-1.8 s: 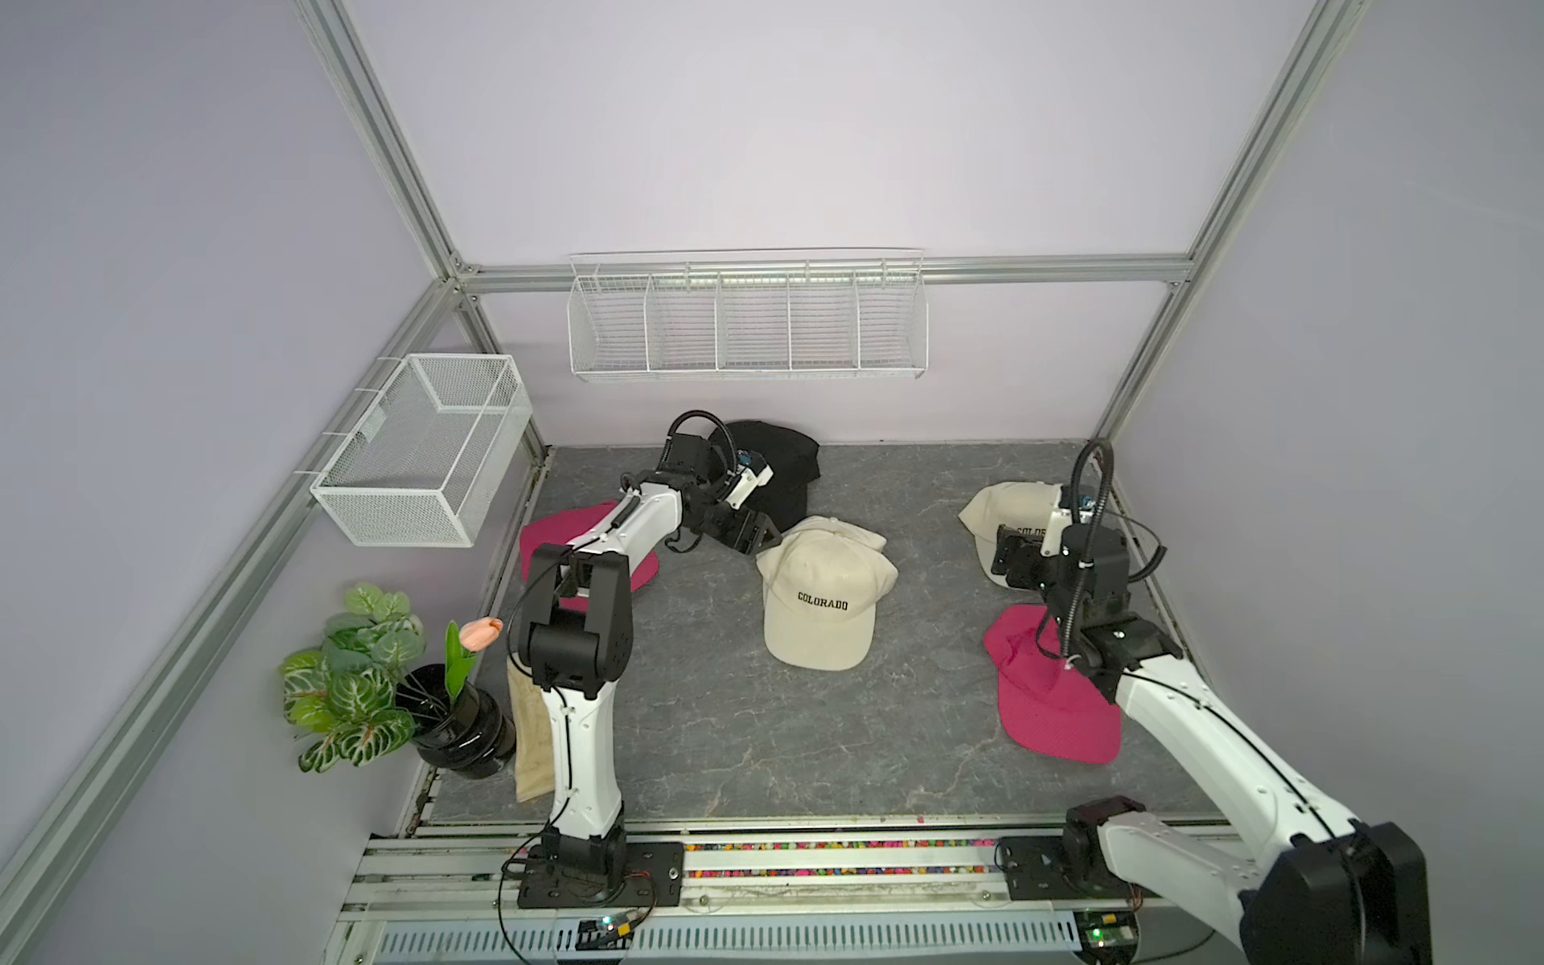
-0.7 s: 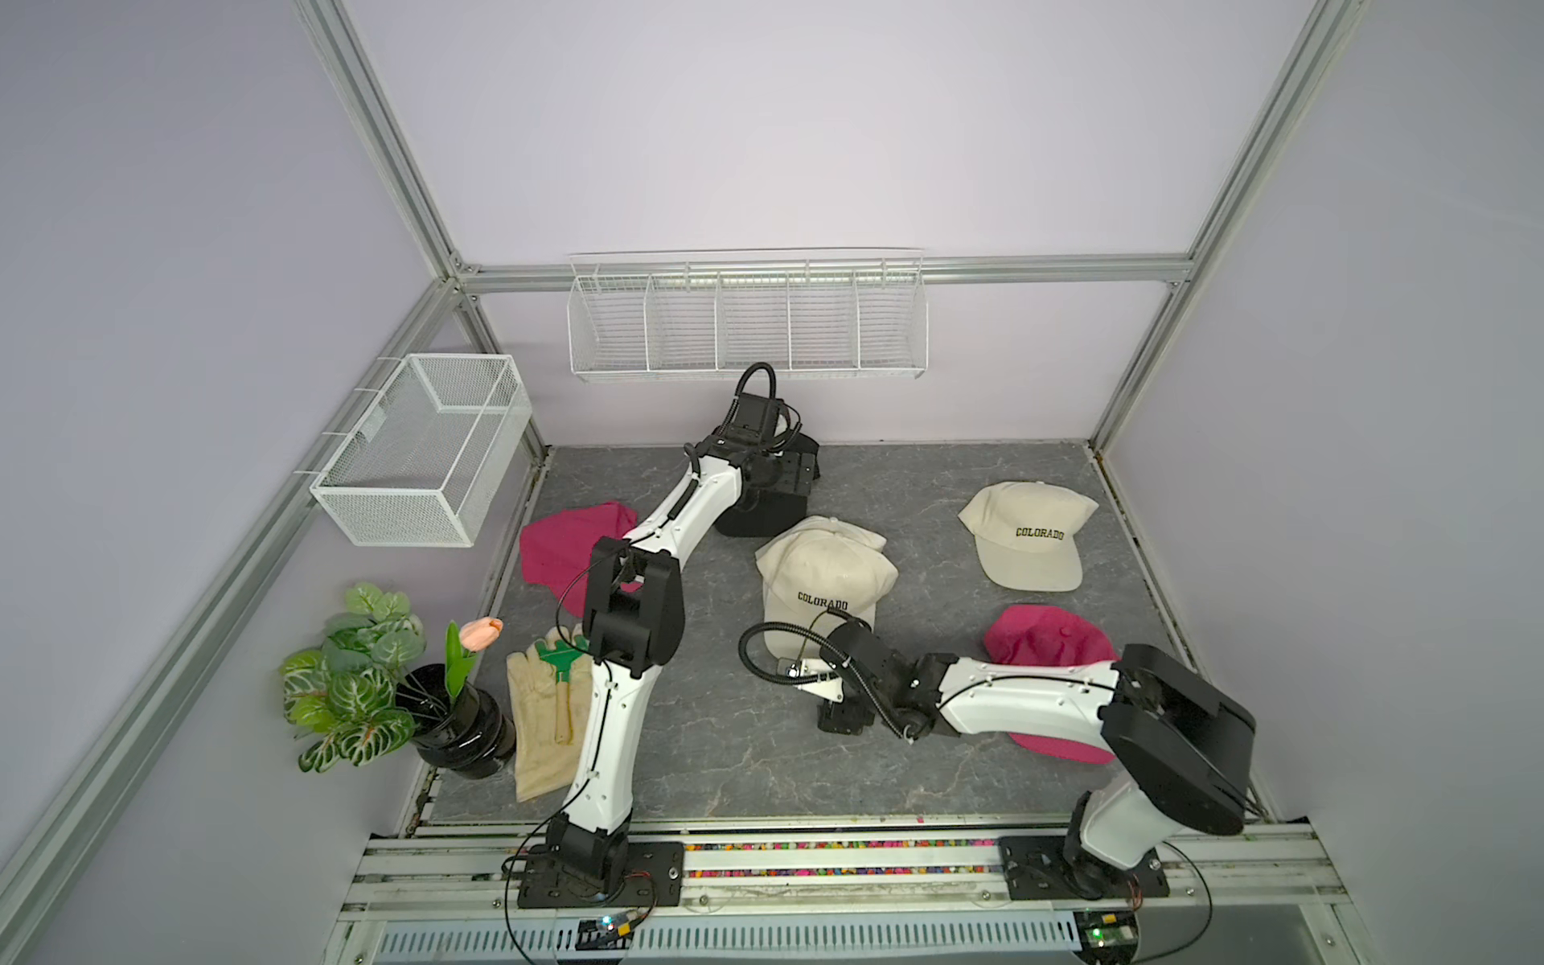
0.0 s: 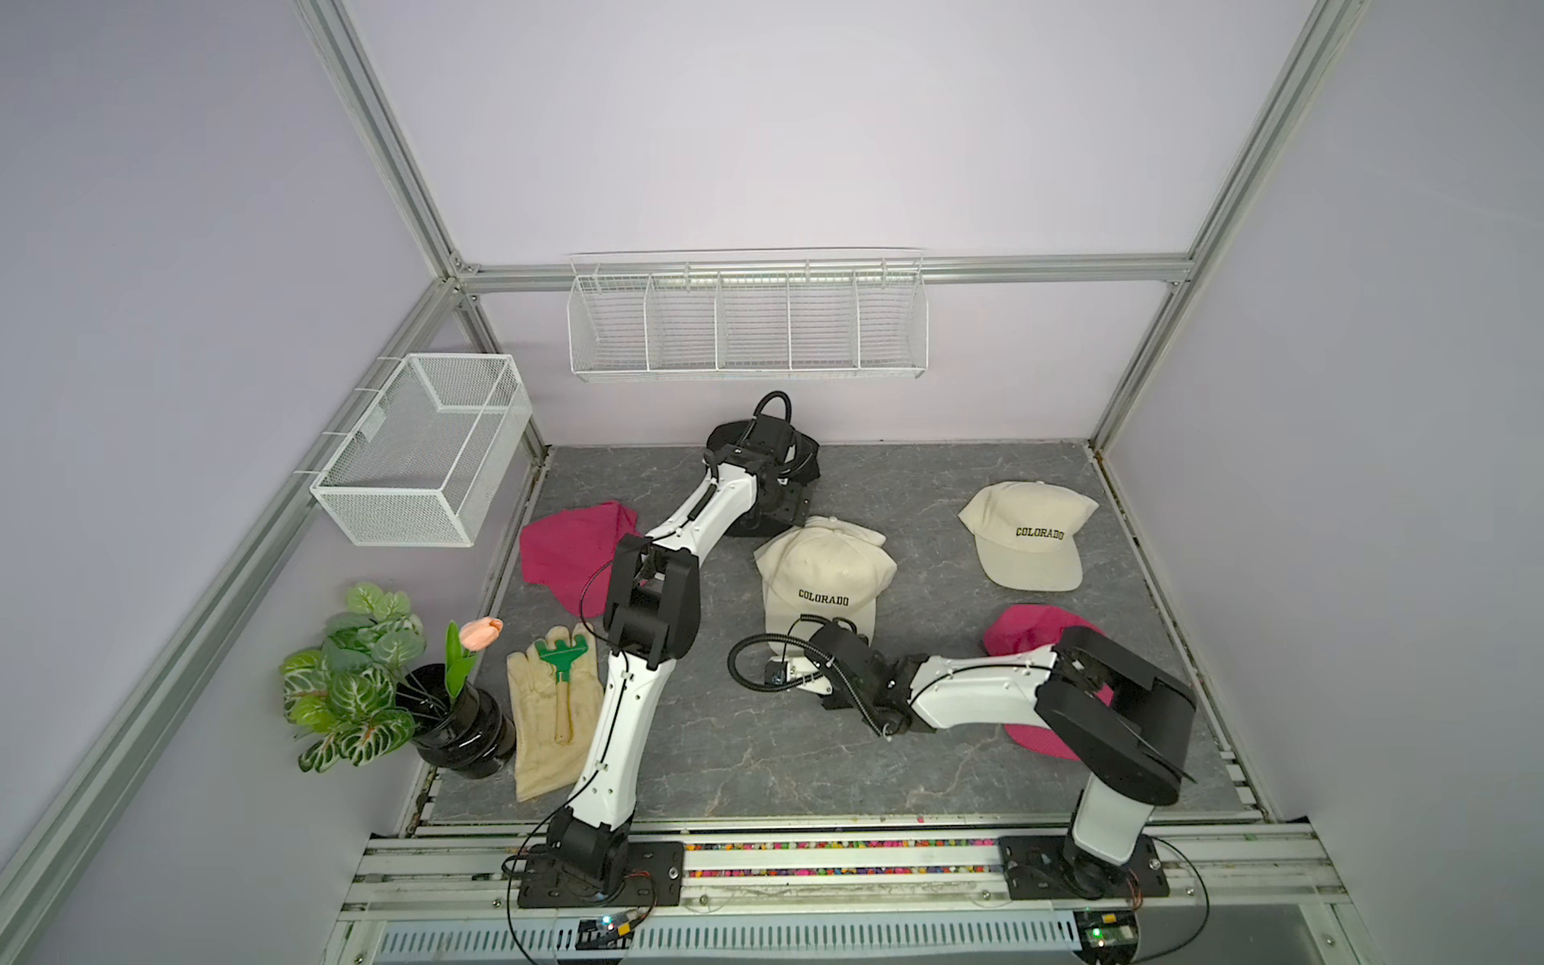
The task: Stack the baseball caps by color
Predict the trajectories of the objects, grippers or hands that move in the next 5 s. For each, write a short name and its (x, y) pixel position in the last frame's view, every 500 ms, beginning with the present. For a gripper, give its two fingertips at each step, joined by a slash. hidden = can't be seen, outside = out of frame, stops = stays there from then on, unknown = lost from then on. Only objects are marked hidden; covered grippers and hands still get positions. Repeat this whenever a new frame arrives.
robot's left gripper: (758, 503)/(804, 514) (759, 507)/(802, 521) (759, 504)/(802, 521) (765, 505)/(806, 523) (749, 492)/(798, 509) (712, 451)/(769, 462) (698, 471)/(753, 480) (695, 488)/(751, 494) (676, 487)/(735, 480) (694, 496)/(751, 486) (711, 504)/(768, 497)
robot's right gripper: (822, 665)/(823, 644) (825, 637)/(825, 631) (832, 637)/(831, 633) (828, 642)/(828, 638) (825, 642)/(824, 636) (828, 647)/(826, 639) (827, 636)/(825, 627) (828, 643)/(827, 590) (949, 541)/(1000, 537) (1079, 560)/(1110, 598) (1059, 574)/(1077, 606)

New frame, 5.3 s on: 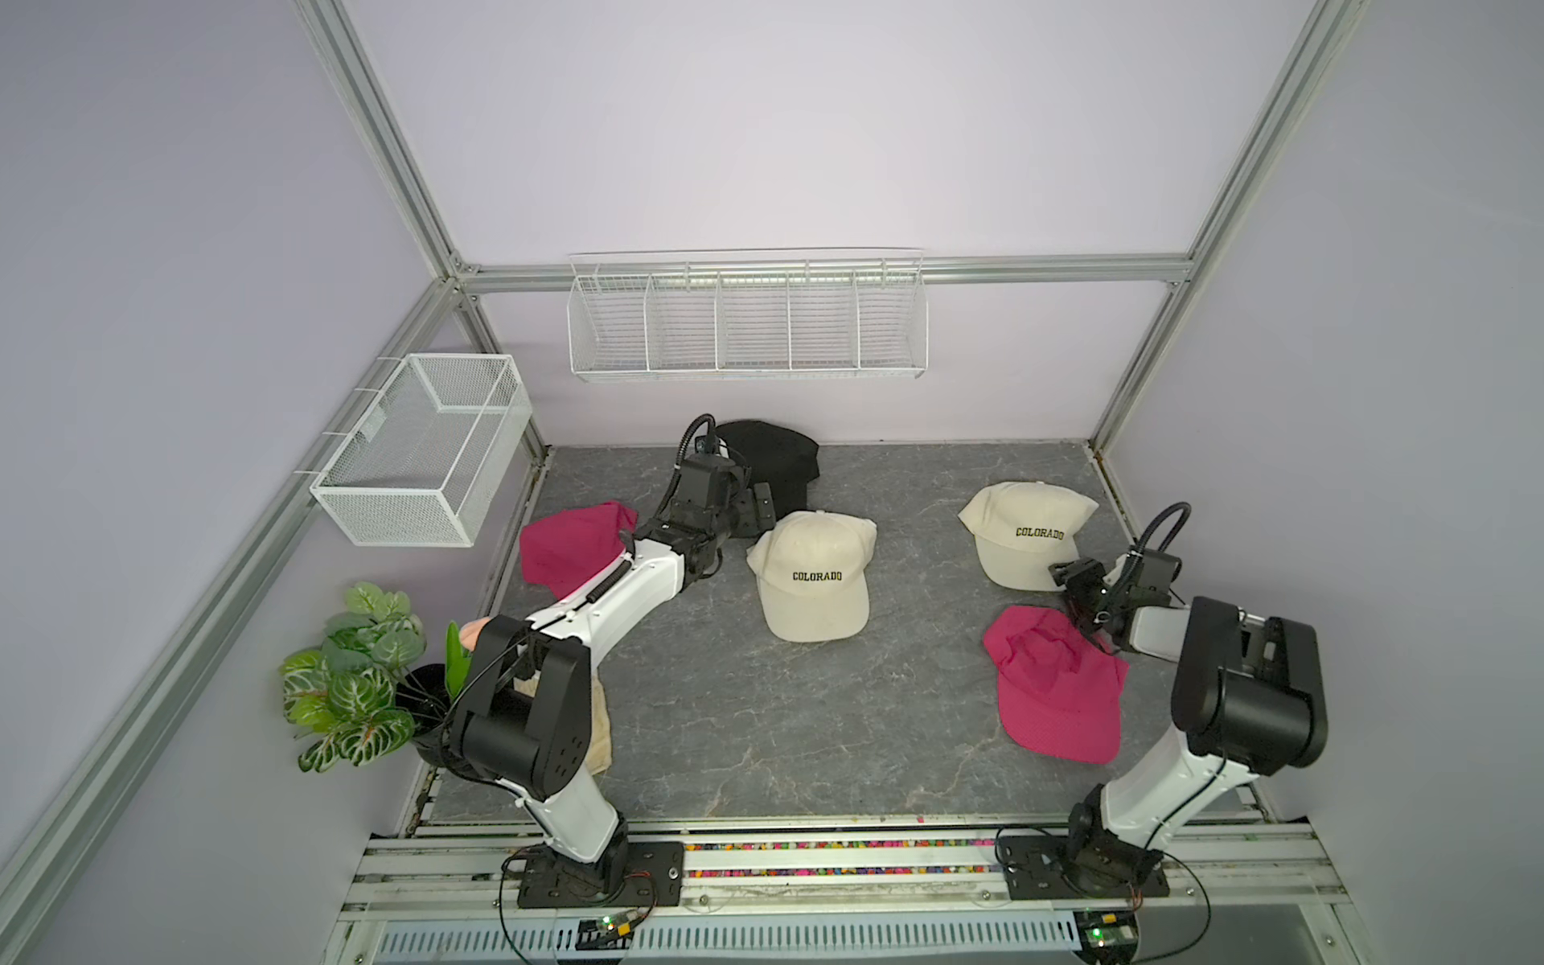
beige COLORADO cap: (1028, 533) (1026, 515) (1041, 499) (1075, 477) (1080, 477) (1061, 470) (1040, 454) (1019, 438) (999, 424) (981, 410) (962, 396)
robot's left gripper: (711, 504)/(768, 497) (711, 507)/(767, 499) (812, 527)/(866, 535) (890, 601)/(939, 624) (887, 610)/(936, 629) (877, 613)/(927, 632) (870, 625)/(919, 646) (905, 521)/(950, 527) (920, 474)/(946, 458) (940, 436)/(951, 423) (937, 419)/(938, 419)
robot's right gripper: (1051, 568)/(1061, 594) (1047, 557)/(1048, 570) (1077, 525)/(1077, 526) (1104, 515)/(1105, 516) (1110, 516)/(1110, 518) (1092, 522)/(1092, 523) (1087, 523)/(1088, 524) (1060, 495)/(1060, 496) (1018, 456)/(1017, 457) (999, 453)/(999, 453) (990, 451)/(986, 463)

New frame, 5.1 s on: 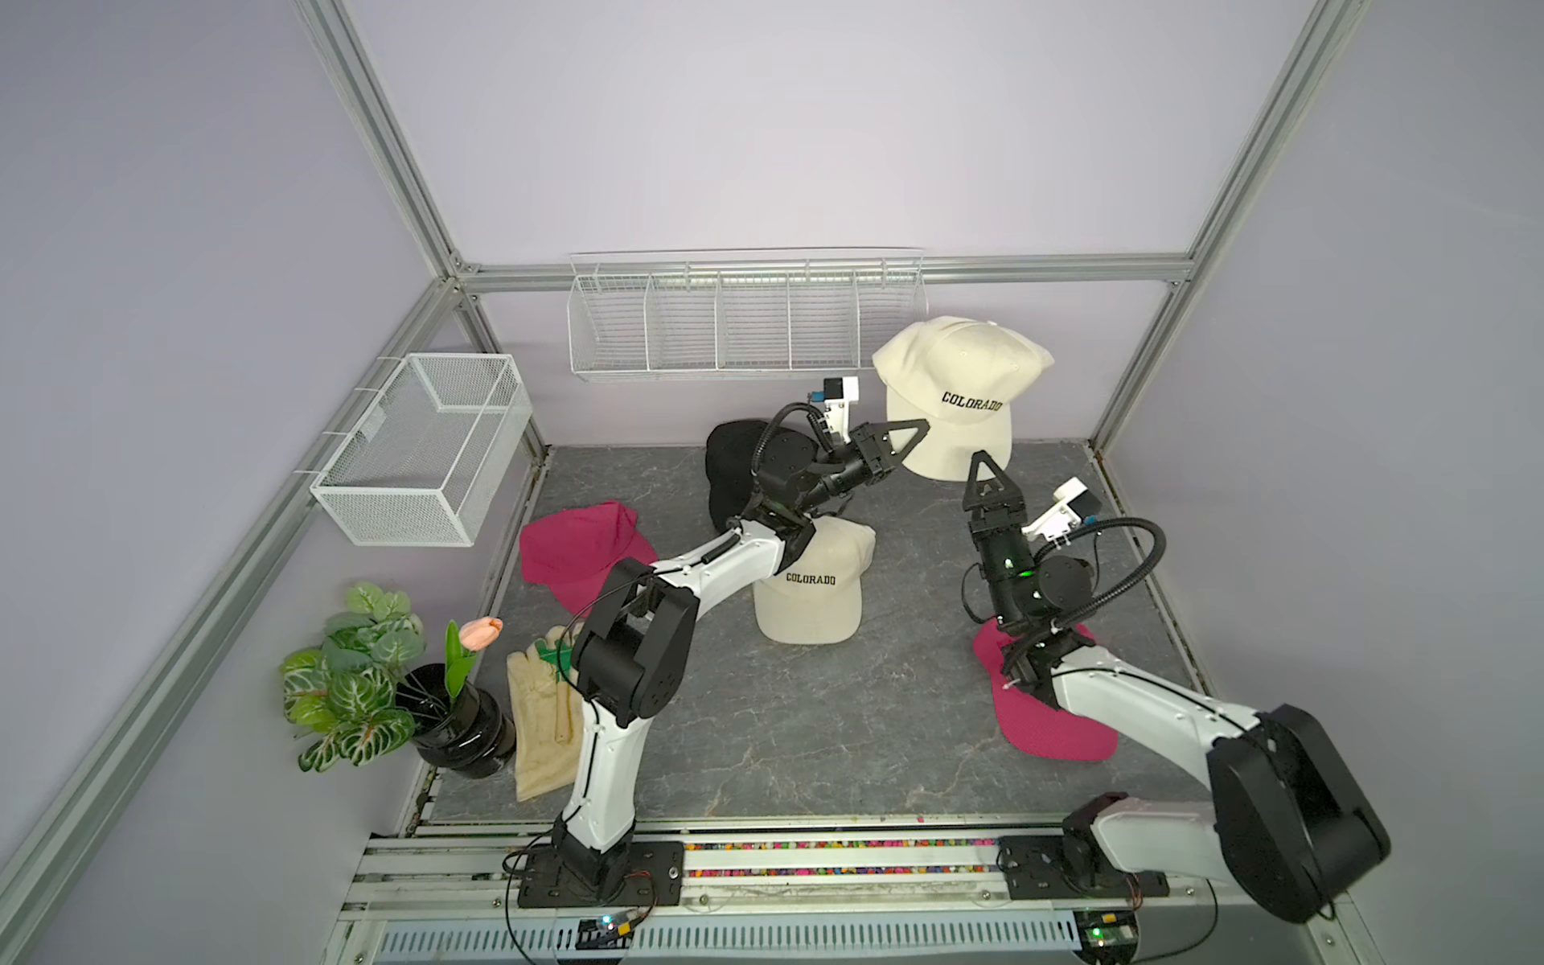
beige COLORADO cap: (958, 393) (919, 440) (880, 486) (850, 525) (850, 526) (838, 519) (834, 515) (831, 513) (826, 514) (821, 520) (837, 554)
robot's left gripper: (927, 427)/(928, 426) (848, 479)/(850, 480) (804, 530)/(806, 531) (808, 544)/(809, 546) (810, 550)/(811, 552) (795, 531)/(797, 533) (791, 522)/(792, 523) (792, 523)/(793, 524) (786, 520)/(787, 521) (786, 522)/(787, 523) (758, 513)/(783, 531)
robot's right gripper: (979, 453)/(982, 474) (976, 482)/(1024, 487) (944, 503)/(980, 487) (921, 535)/(939, 509) (888, 567)/(895, 531) (887, 575)/(887, 542) (879, 587)/(876, 557) (873, 579)/(872, 552) (865, 583)/(862, 557) (869, 576)/(868, 570) (869, 572)/(870, 571)

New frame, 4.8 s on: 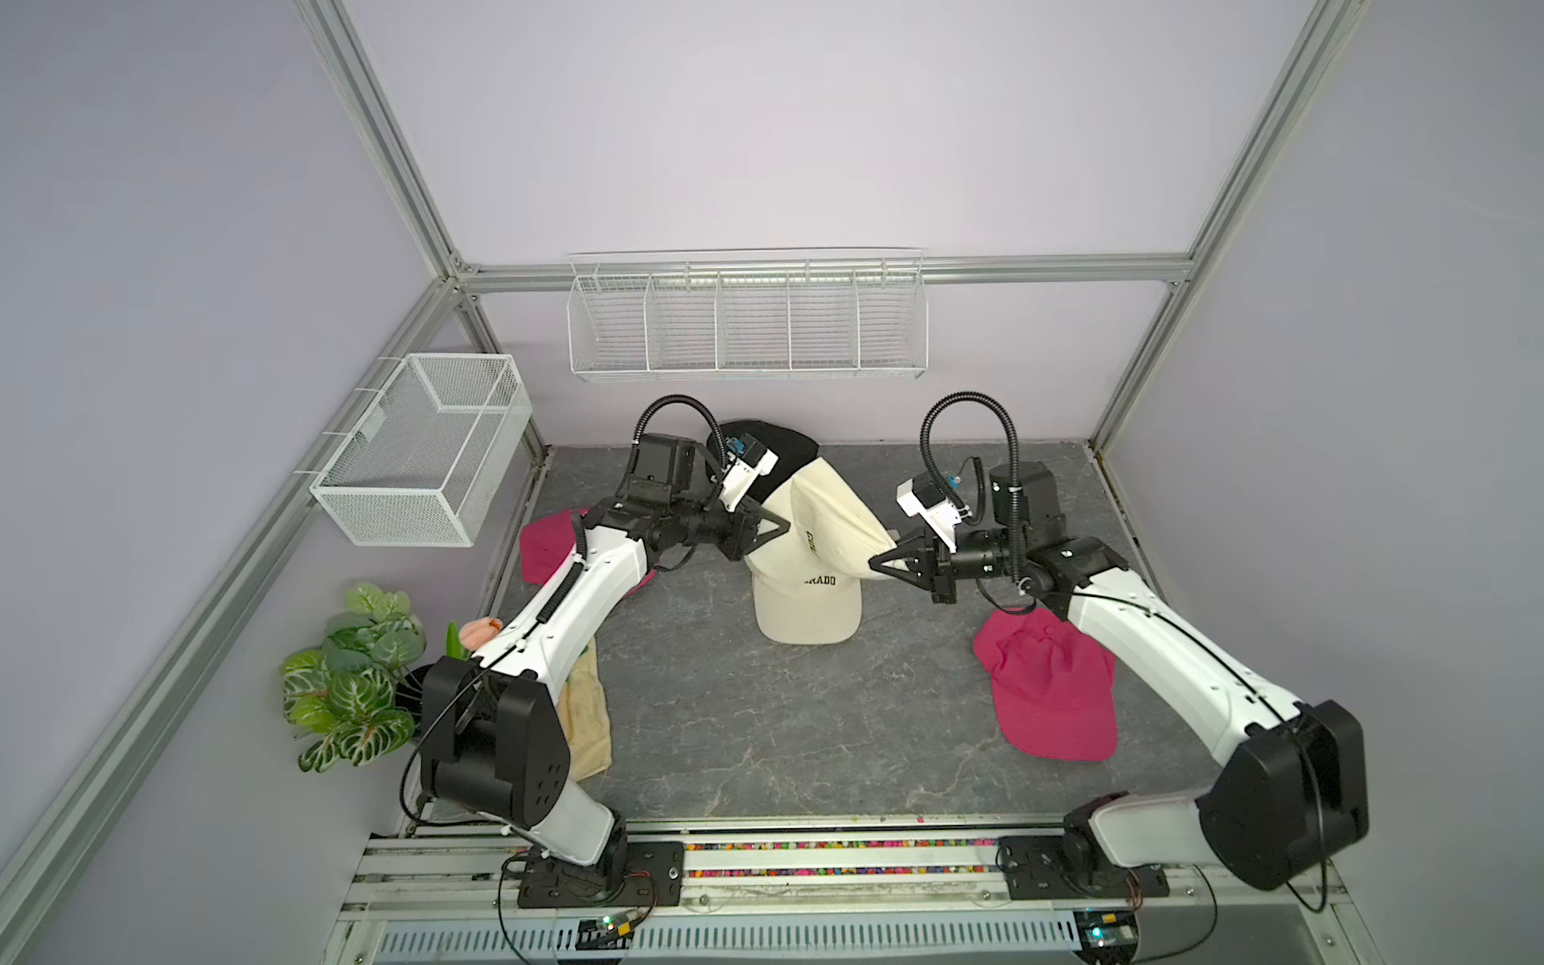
beige COLORADO cap: (818, 524) (875, 615) (867, 657) (849, 671) (842, 661) (826, 650) (821, 644) (817, 646) (819, 634) (820, 609) (815, 581)
robot's left gripper: (779, 520)/(786, 525) (750, 505)/(786, 537) (808, 553)/(824, 601) (830, 594)/(832, 639) (826, 622)/(826, 641) (800, 595)/(800, 597) (789, 592)/(789, 595) (791, 590)/(791, 592) (791, 586)/(791, 588) (789, 552)/(790, 553) (780, 516)/(781, 517)
robot's right gripper: (869, 565)/(869, 564) (869, 609)/(869, 607) (860, 659)/(858, 652) (856, 662)/(855, 660) (857, 653)/(856, 651) (879, 652)/(869, 620) (900, 646)/(890, 612) (905, 647)/(896, 620) (900, 626)/(899, 624) (900, 583)/(899, 581) (884, 547)/(885, 545)

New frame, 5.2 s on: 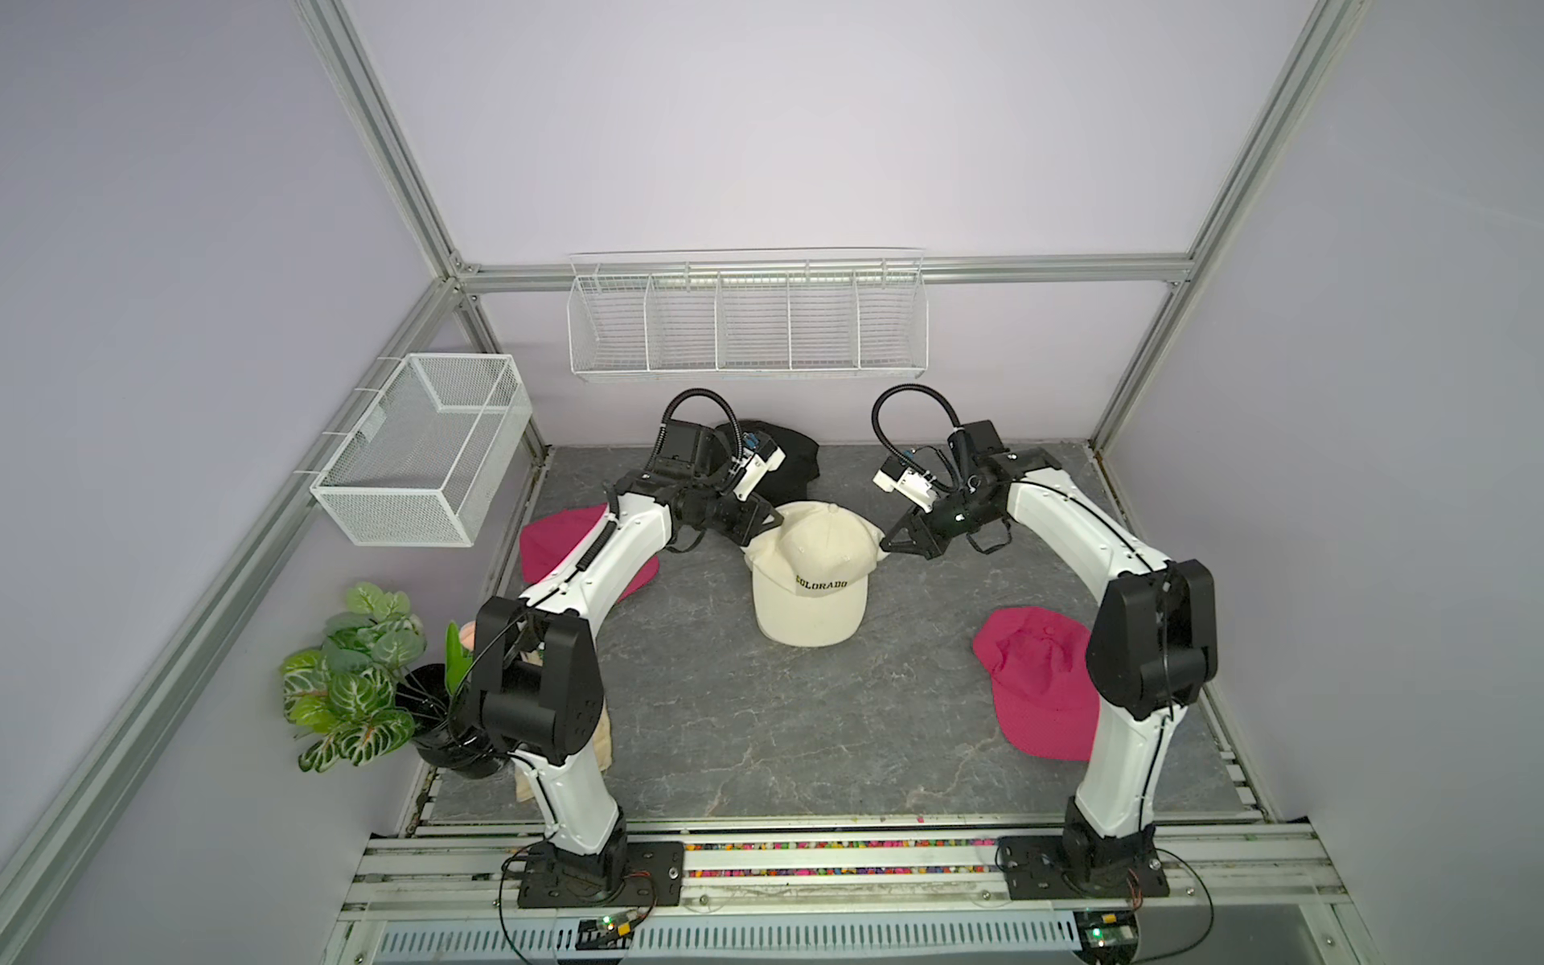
robot's left gripper: (779, 520)/(780, 520) (778, 533)/(779, 534) (739, 522)/(774, 533) (718, 481)/(773, 485) (752, 483)/(805, 490) (756, 495)/(803, 508) (755, 496)/(801, 512) (735, 467)/(787, 485) (670, 493)/(731, 492) (718, 605)/(757, 601) (735, 586)/(772, 582)
robot's right gripper: (883, 548)/(884, 547) (880, 550)/(881, 549) (885, 545)/(921, 527) (823, 637)/(836, 587) (802, 691)/(793, 643) (804, 651)/(801, 626) (816, 646)/(815, 631) (814, 660)/(813, 637) (830, 597)/(861, 562) (863, 624)/(888, 612) (834, 587)/(853, 579)

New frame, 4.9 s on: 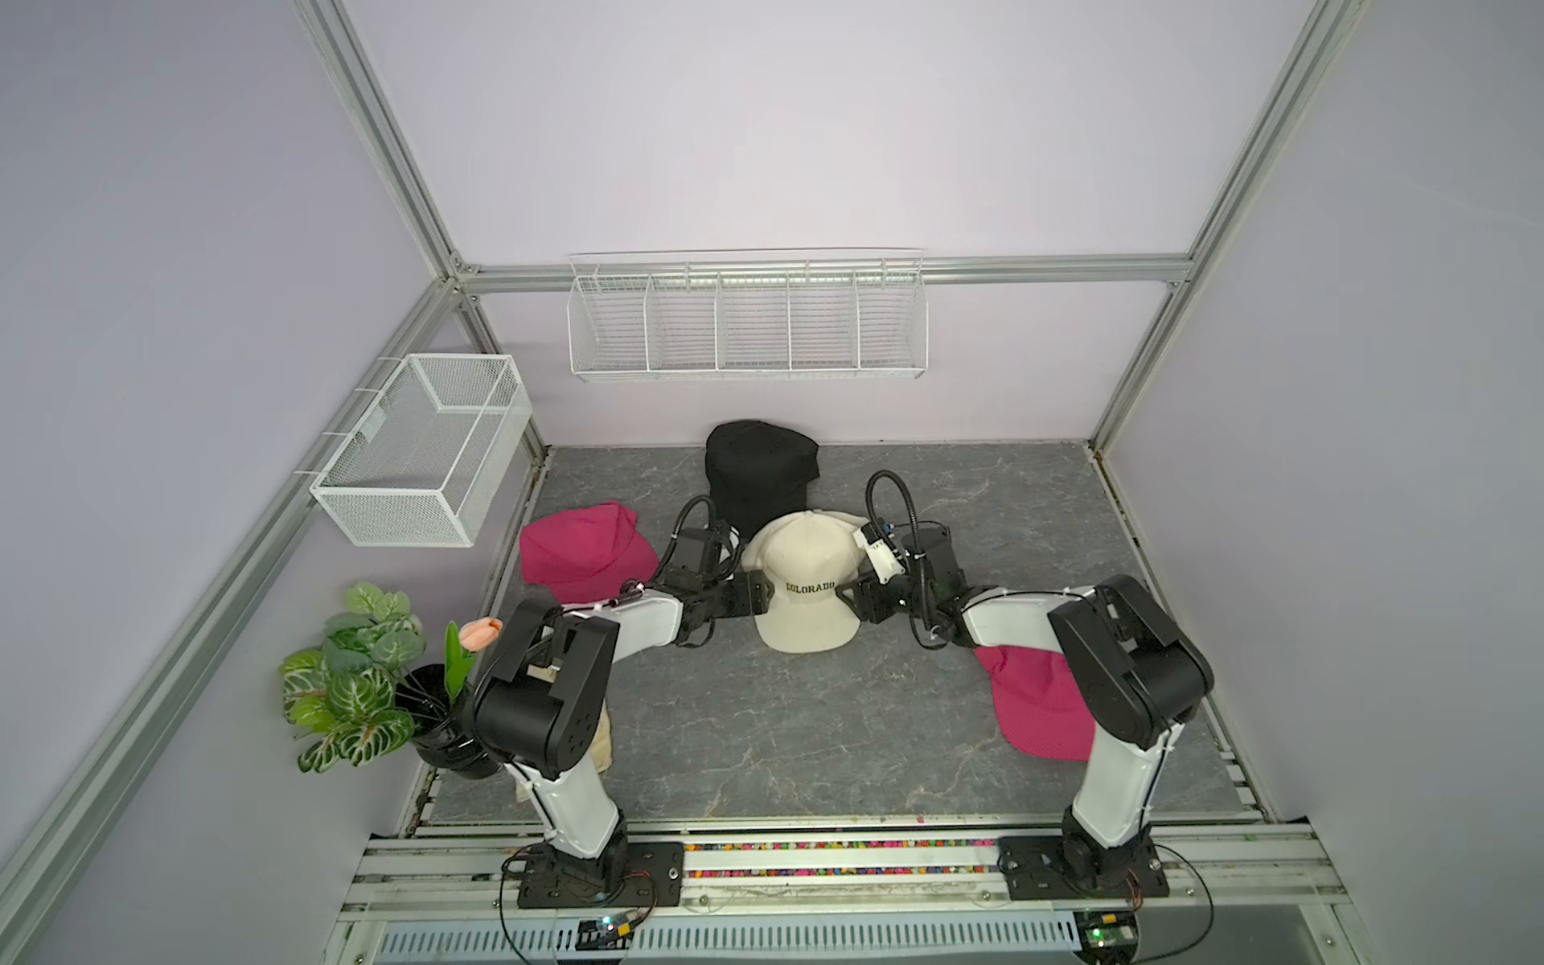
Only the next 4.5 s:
beige COLORADO cap: (808, 577) (808, 565) (855, 549) (888, 511) (890, 482) stops
beige COLORADO cap: (808, 579) (808, 567) (855, 554) (888, 514) (890, 482) stops
pink cap: (1047, 680) (1047, 680) (1047, 680) (1047, 680) (1047, 680) (1047, 680) (1047, 680) (1047, 680) (1008, 680) (934, 644)
robot's left gripper: (734, 594)/(772, 590) (747, 573)/(778, 571) (808, 563)/(838, 565) (837, 530)/(866, 529) (843, 501)/(880, 500) (828, 486)/(873, 482) (808, 495)/(855, 490) (792, 517)/(840, 512) (773, 534)/(822, 526) (772, 538)/(821, 530)
robot's right gripper: (836, 591)/(857, 580) (840, 592)/(857, 587) (888, 580)/(906, 580) (911, 529)/(930, 531) (910, 495)/(934, 504) (960, 495)/(1000, 512) (1016, 570)/(1063, 593) (1030, 646)/(1081, 676) (969, 670)/(1015, 699) (906, 611)/(942, 646)

